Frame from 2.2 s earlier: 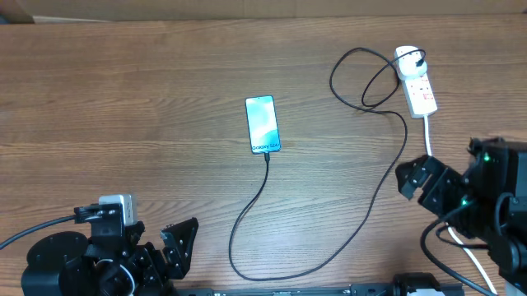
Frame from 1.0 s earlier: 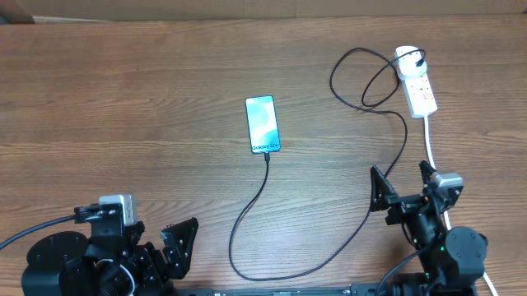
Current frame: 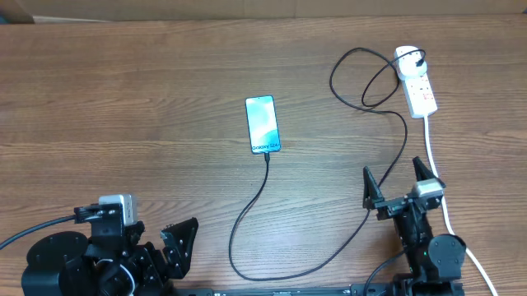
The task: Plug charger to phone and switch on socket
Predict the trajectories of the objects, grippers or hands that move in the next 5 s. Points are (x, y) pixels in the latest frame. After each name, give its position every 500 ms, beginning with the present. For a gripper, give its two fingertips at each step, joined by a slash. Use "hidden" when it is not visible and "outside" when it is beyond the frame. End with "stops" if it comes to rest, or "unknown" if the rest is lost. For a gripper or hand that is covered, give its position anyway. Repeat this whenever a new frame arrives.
robot's left gripper: (147, 224)/(194, 223) (147, 224)/(194, 223) (147, 224)/(194, 223) (147, 224)/(194, 223) (147, 224)/(194, 223) (147, 224)/(194, 223) (147, 220)/(193, 217) (157, 185)/(200, 192) (171, 174)/(213, 193) stops

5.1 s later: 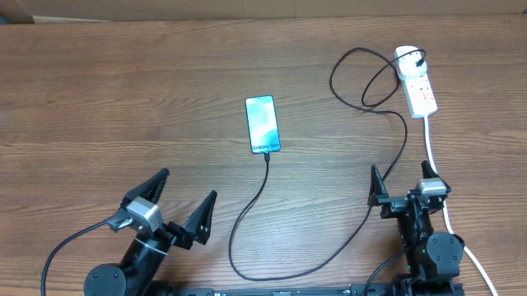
robot's left gripper: (169, 170)/(212, 191) (165, 161)/(209, 183) (153, 159)/(197, 174) (148, 169)/(189, 170) (140, 175)/(183, 173) stops

